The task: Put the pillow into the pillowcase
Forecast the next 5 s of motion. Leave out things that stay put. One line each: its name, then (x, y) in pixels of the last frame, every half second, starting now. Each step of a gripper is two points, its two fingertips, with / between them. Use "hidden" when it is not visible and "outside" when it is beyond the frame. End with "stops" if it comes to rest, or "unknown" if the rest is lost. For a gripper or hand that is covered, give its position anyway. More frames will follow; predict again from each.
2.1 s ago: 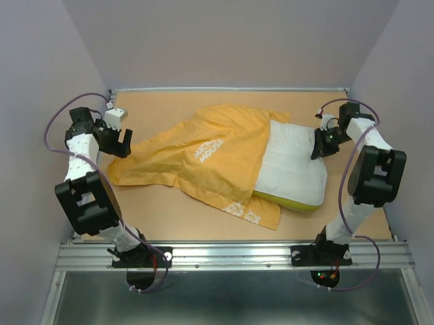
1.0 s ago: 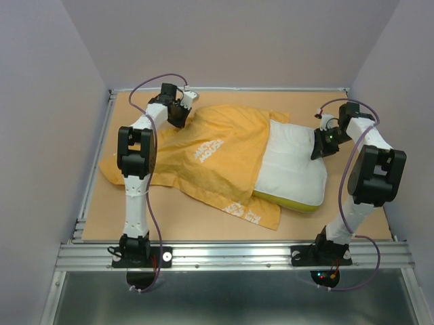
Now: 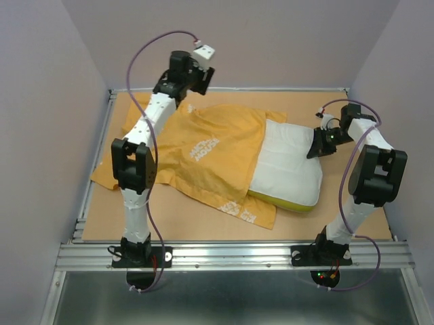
white and yellow pillow: (252, 156) (247, 155) (247, 150) (247, 145) (252, 138) (255, 137) (255, 137) (256, 136) (252, 133) (252, 133) (244, 139)
orange Mickey Mouse pillowcase: (194, 154) (190, 153) (196, 147) (202, 140) (214, 128) (218, 124) (218, 124) (218, 124) (217, 121) (217, 121) (207, 129)
robot's left gripper: (196, 77)/(209, 85) (262, 110)/(273, 118) (257, 120)/(257, 120) (285, 124)/(285, 124) (292, 116)/(292, 116) (212, 93)/(227, 101) (163, 111)/(182, 117) (168, 140)/(183, 157) (219, 182)/(219, 204) (226, 180)/(226, 180) (256, 202)/(256, 202)
robot's right gripper: (307, 157)/(308, 157) (299, 162)/(300, 162) (298, 167)/(299, 167) (297, 157)/(298, 157) (296, 151)/(297, 152) (305, 146)/(324, 142) (249, 168)/(263, 151) (254, 171)/(254, 171) (247, 156)/(247, 156) (246, 156)/(246, 155) (224, 151)/(224, 151)

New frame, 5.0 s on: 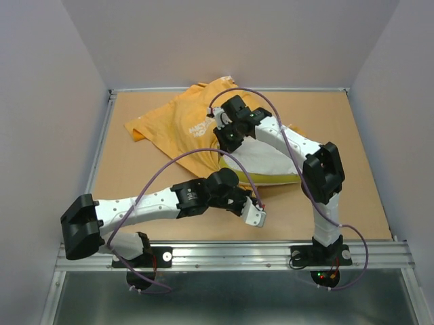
white and yellow pillow: (244, 139) (243, 146) (237, 153) (234, 157) (233, 153) (229, 134) (226, 133) (212, 147) (206, 153) (206, 153) (206, 146)
orange Mickey Mouse pillowcase: (207, 129) (205, 131) (206, 134) (207, 137) (210, 136) (225, 135) (231, 131) (219, 137) (214, 142) (213, 142) (212, 138)
robot's left gripper: (256, 202)/(256, 202) (235, 216)/(235, 216) (221, 212)/(215, 229) (277, 166)/(278, 189) (278, 178)/(280, 190) (257, 138)/(257, 138) (245, 155)/(245, 155) (213, 186)/(213, 186) (203, 193)/(203, 193) (205, 194)/(205, 194) (211, 179)/(211, 179)
robot's right gripper: (224, 152)/(224, 151) (212, 168)/(223, 162) (263, 161)/(277, 149) (293, 156)/(309, 152) (293, 157)/(293, 157) (303, 162)/(303, 162) (297, 181)/(297, 180) (288, 160)/(299, 157) (269, 138)/(279, 143) (264, 138)/(268, 142) (264, 154)/(265, 154)

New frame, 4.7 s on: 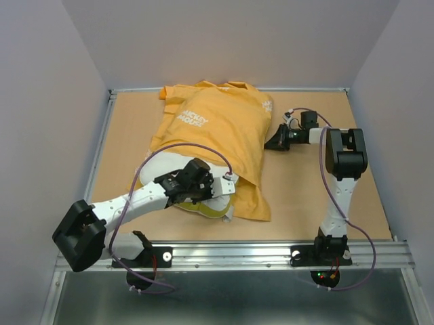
white and yellow pillow: (206, 153) (204, 144) (193, 156) (194, 156) (195, 155) (196, 152) (195, 152) (195, 152) (195, 152) (197, 150) (207, 143)
orange Mickey Mouse pillowcase: (214, 142) (211, 136) (203, 144) (204, 142) (207, 137) (209, 134) (207, 135) (207, 135) (210, 134) (215, 134) (228, 132)
robot's left gripper: (207, 192)/(207, 192) (198, 180)/(198, 180) (187, 159)/(195, 180) (217, 165)/(226, 177) (224, 160)/(224, 160) (224, 158)/(224, 158) (223, 159)/(223, 159) (222, 159)/(222, 159) (222, 159)/(222, 159) (223, 159)/(223, 159) (228, 152)/(228, 152)
robot's right gripper: (263, 147)/(263, 147) (263, 147)/(272, 153) (244, 148)/(253, 153) (245, 153)/(247, 154) (237, 157)/(238, 157) (255, 147)/(263, 153) (254, 139)/(260, 145) (257, 141)/(259, 143) (255, 133)/(262, 139) (257, 141)/(257, 141) (261, 151)/(262, 151)

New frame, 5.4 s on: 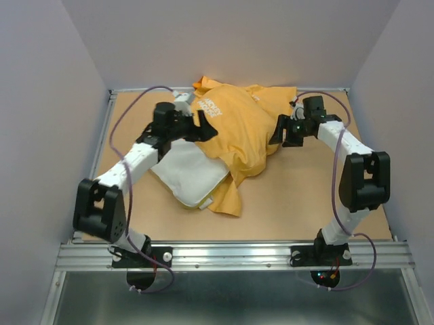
white and yellow pillow: (212, 144) (212, 144) (212, 145) (226, 142) (244, 133) (258, 125) (254, 129) (252, 130) (253, 131) (263, 135) (266, 135)
orange Mickey Mouse pillowcase: (234, 132) (235, 133) (236, 134) (246, 135) (252, 135) (261, 131) (261, 132) (260, 132) (260, 132) (268, 133) (269, 133)
robot's left gripper: (203, 132)/(217, 133) (162, 176)/(176, 166) (182, 188)/(192, 178) (200, 161)/(200, 161) (212, 164)/(212, 164) (246, 148)/(250, 145) (192, 135)/(202, 133) (163, 131)/(175, 132) (158, 114)/(170, 121) (200, 128)/(207, 140) (209, 137)/(210, 138)
robot's right gripper: (269, 143)/(282, 146) (219, 161)/(231, 152) (225, 164)/(226, 163) (206, 159)/(207, 158) (253, 171)/(269, 163) (275, 188)/(291, 178) (279, 187)/(297, 181) (268, 179)/(286, 173) (274, 184)/(275, 183) (299, 180)/(299, 180) (306, 179)/(306, 179)

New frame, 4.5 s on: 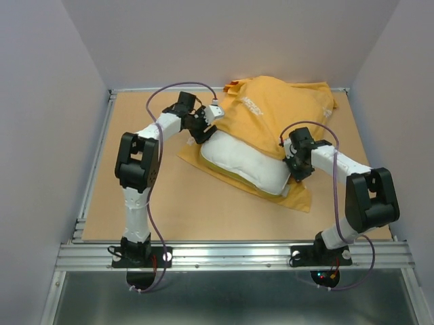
white and yellow pillow: (264, 135) (266, 135) (257, 105) (250, 66) (256, 96) (244, 110) (241, 105) (247, 105) (242, 90) (241, 83) (245, 105)
orange Mickey Mouse pillowcase: (269, 133) (269, 133) (257, 108) (237, 84) (245, 119) (236, 127) (233, 116) (242, 119) (229, 111) (230, 100) (234, 122)
robot's left gripper: (202, 128)/(209, 141) (210, 138)/(210, 138) (190, 74)/(190, 74) (168, 21)/(168, 21) (213, 82)/(213, 82) (173, 73)/(173, 73) (161, 46)/(161, 46) (169, 57)/(169, 57) (177, 79)/(177, 79) (155, 51)/(155, 51) (172, 76)/(172, 76)
robot's right gripper: (300, 180)/(300, 180) (306, 178)/(306, 178) (313, 104)/(313, 104) (330, 51)/(330, 51) (291, 80)/(291, 80) (312, 79)/(312, 79) (313, 71)/(314, 71) (310, 78)/(311, 78) (308, 75)/(308, 75) (320, 61)/(320, 61) (317, 78)/(318, 78)

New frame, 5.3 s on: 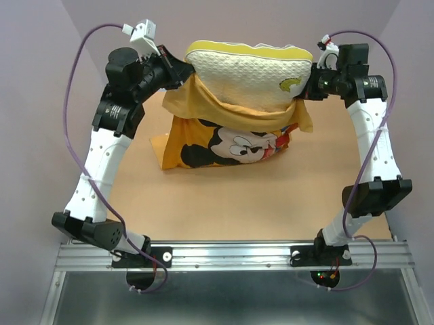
white and yellow pillow: (243, 100) (243, 71) (239, 69) (238, 78) (230, 107) (224, 129) (221, 137) (221, 137) (221, 137) (221, 128) hidden
orange Mickey Mouse pillowcase: (229, 123) (239, 89) (232, 85) (230, 105) (227, 113) (224, 125) (222, 134) (222, 134) (222, 134) (222, 125) (226, 88)
robot's left gripper: (190, 64)/(190, 64) (157, 38)/(157, 38) (160, 31)/(160, 31) (176, 22)/(176, 22) (155, 71)/(155, 71) (173, 169)/(173, 169) (141, 157)/(154, 173) (148, 179)/(157, 196) (160, 182)/(163, 192) (157, 161)/(157, 161) (141, 60)/(141, 60)
robot's right gripper: (295, 93)/(295, 93) (325, 45)/(325, 45) (322, 48)/(323, 48) (307, 47)/(307, 47) (312, 84)/(312, 84) (283, 167)/(284, 167) (297, 180)/(311, 165) (287, 196)/(296, 185) (289, 189)/(289, 189) (289, 165)/(289, 165) (322, 52)/(322, 52)

